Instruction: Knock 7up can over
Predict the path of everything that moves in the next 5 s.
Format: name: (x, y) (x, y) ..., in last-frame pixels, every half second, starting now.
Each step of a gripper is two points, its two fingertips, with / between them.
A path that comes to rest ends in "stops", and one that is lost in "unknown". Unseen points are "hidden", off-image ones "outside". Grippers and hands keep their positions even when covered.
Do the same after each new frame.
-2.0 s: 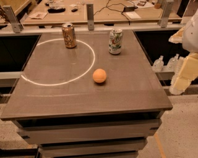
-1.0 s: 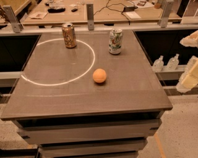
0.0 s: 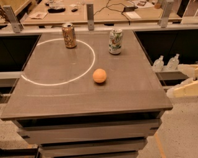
robot gripper: (168, 94)/(179, 67) (165, 86)/(177, 65) (163, 83)/(175, 64) (157, 80)/(172, 60) (145, 74)/(166, 53) (137, 66)/(157, 49) (129, 59)/(150, 45) (123, 54)/(143, 42) (116, 52)/(135, 40) (111, 50)/(128, 38) (107, 50)/(123, 37)

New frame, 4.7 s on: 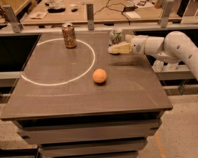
white and green 7up can: (116, 42) (116, 42) (114, 42) (112, 42) (114, 39) (117, 36) (122, 32) (125, 29) (125, 29) (125, 29) (125, 32)
robot gripper: (109, 50)/(126, 37) (105, 50)/(121, 37) (103, 48)/(114, 38) (103, 47)/(109, 38) (105, 44)/(110, 35) (108, 40)/(113, 32) (112, 37)/(117, 28) (115, 35)/(119, 25) (114, 36)/(118, 24) (114, 39)/(117, 23) (114, 41)/(116, 24)

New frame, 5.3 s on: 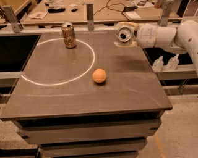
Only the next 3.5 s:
white and green 7up can: (124, 34) (124, 37) (124, 41) (125, 45) (124, 49) (123, 53) (122, 59) (121, 61)
robot gripper: (114, 43)/(116, 26) (115, 46)/(115, 29) (116, 50)/(114, 33) (117, 54)/(114, 38) (118, 56)/(114, 42) (118, 59)/(113, 47) (118, 63)/(111, 53) (117, 65)/(111, 56)

